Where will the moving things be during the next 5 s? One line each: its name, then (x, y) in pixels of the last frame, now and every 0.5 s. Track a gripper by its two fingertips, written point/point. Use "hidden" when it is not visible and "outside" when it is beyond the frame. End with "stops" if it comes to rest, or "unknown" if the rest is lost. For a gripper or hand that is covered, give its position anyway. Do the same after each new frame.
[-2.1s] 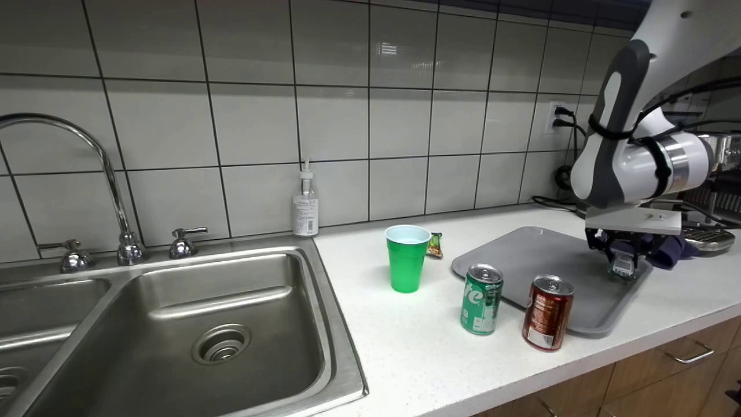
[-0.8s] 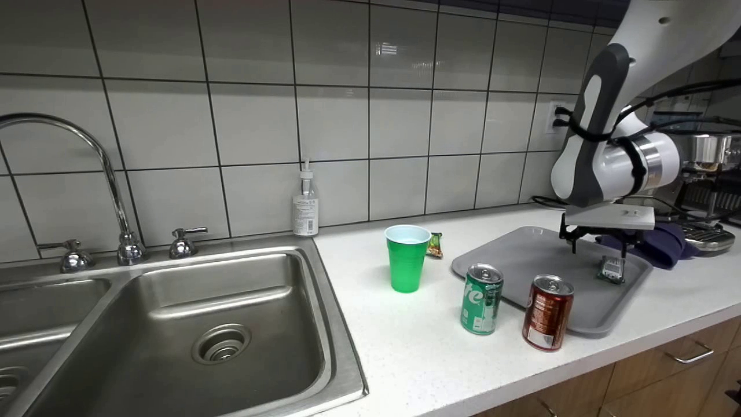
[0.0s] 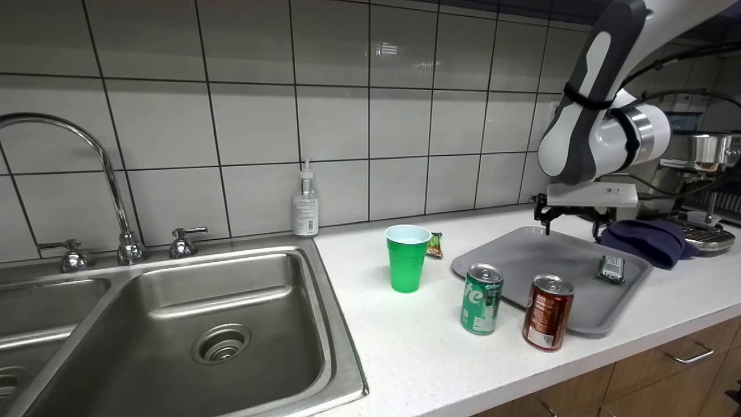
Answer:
gripper: (593, 234)/(549, 234) (567, 229)/(526, 230) (540, 230)/(501, 230) (515, 227)/(477, 227) (492, 228)/(456, 228) (474, 229)/(440, 230) (464, 233)/(430, 234) (457, 235)/(424, 236) (455, 237)/(422, 239) (450, 240)/(424, 242) (443, 242)/(430, 243)

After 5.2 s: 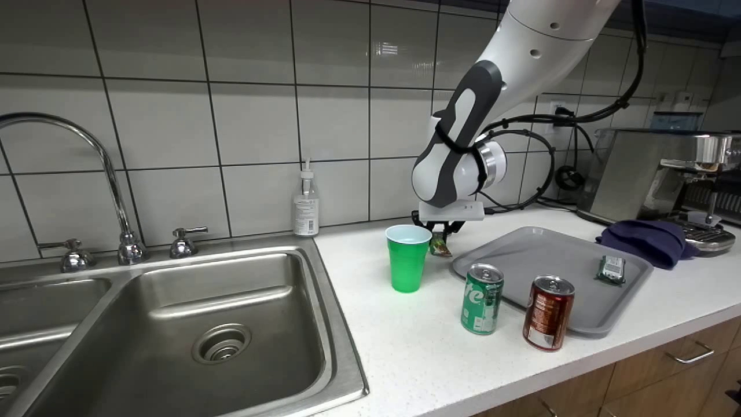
green and yellow snack packet: (439, 244) (440, 242) (445, 237) (462, 233) (484, 231) (513, 235) (538, 238) (560, 241) (575, 243) (581, 248) (577, 254)
gripper: (443, 242)/(430, 243) (443, 240)/(430, 241) (447, 234)/(434, 235) (461, 229)/(447, 229) (486, 228)/(472, 228) (516, 232)/(501, 232) (543, 236)/(527, 236) (564, 238)/(548, 238) (583, 242)/(566, 242) (589, 246)/(571, 246) (591, 249)/(568, 248)

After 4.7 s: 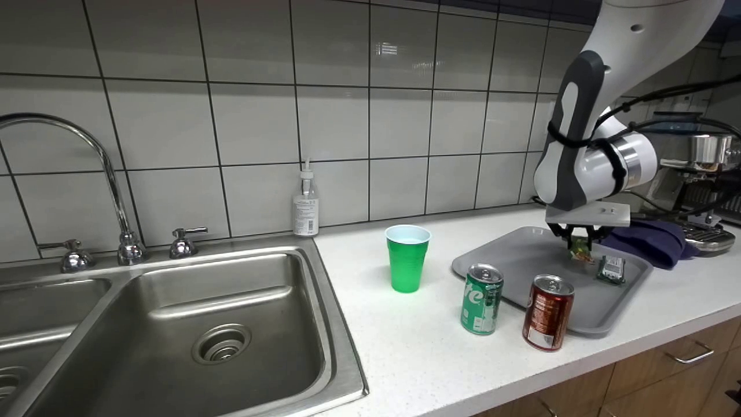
gripper: (588, 247)/(571, 247) (595, 248)/(564, 247) (594, 243)/(553, 242) (582, 237)/(540, 237) (565, 228)/(523, 229) (541, 219)/(500, 221) (518, 212)/(477, 213) (497, 210)/(456, 211) (481, 215)/(441, 216) (472, 221)/(433, 222) (466, 227)/(427, 228)

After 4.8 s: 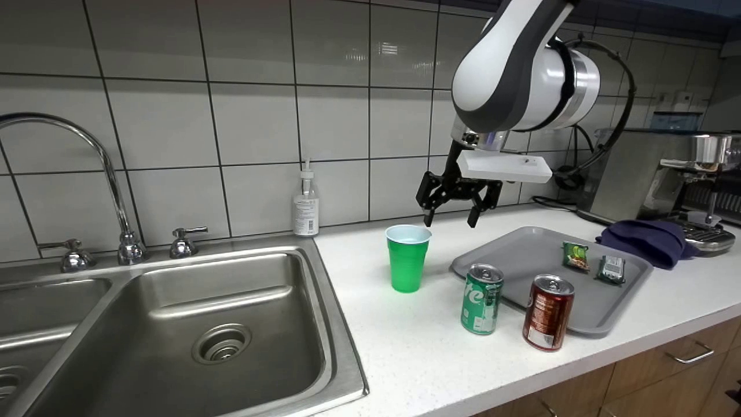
green plastic cup: (406, 257) (406, 257) (406, 257) (406, 257) (405, 255) (402, 253) (404, 238) (422, 225) (451, 217) (479, 210) (507, 210)
gripper: (468, 224)/(429, 225) (461, 229)/(423, 231) (450, 234)/(412, 236) (444, 239)/(408, 242) (431, 241)/(413, 242) (417, 240)/(416, 240) (417, 226)/(415, 226) (434, 209)/(432, 209) (460, 202)/(458, 202) (494, 200)/(492, 200) (525, 200)/(524, 200)

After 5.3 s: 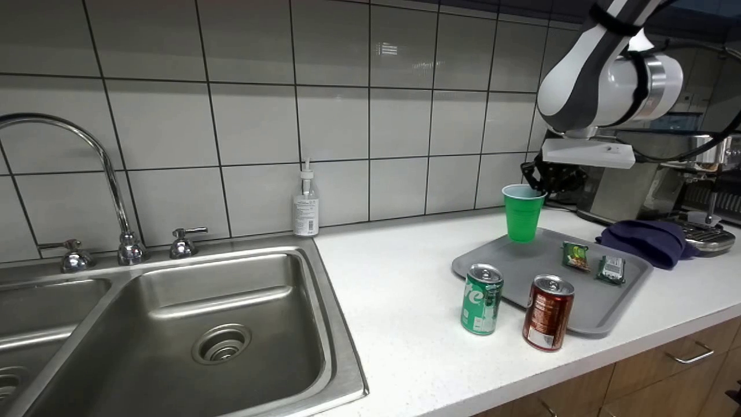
green plastic cup: (523, 212) (538, 219) (540, 227) stops
gripper: (541, 203)/(539, 203) (558, 212)/(556, 212) (558, 220)/(557, 220) (564, 222)/(545, 220) (571, 213)/(530, 209) (569, 203)/(528, 200) (562, 201)/(520, 200) (552, 203)/(509, 205) (541, 206)/(498, 208) (525, 207)/(483, 208) (521, 207)/(479, 208)

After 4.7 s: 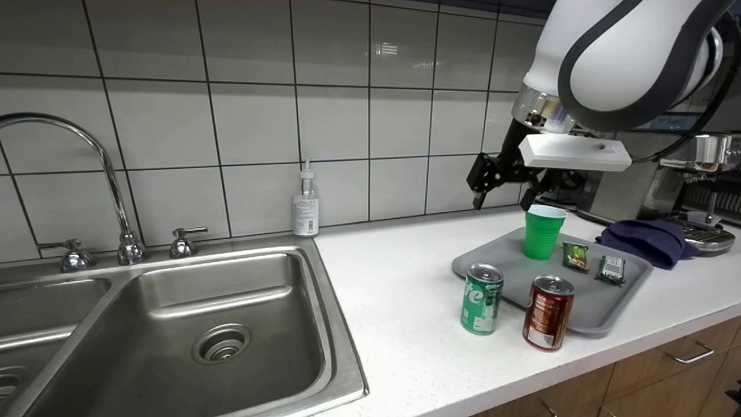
gripper: (521, 206)/(478, 207) (525, 208)/(484, 212) (533, 209)/(494, 216) (534, 216)/(497, 228) (525, 230)/(490, 244) (513, 241)/(479, 256) (501, 248)/(468, 263) (492, 256)/(459, 273) (490, 265)/(458, 283) (494, 271)/(463, 291) (492, 277)/(467, 294)

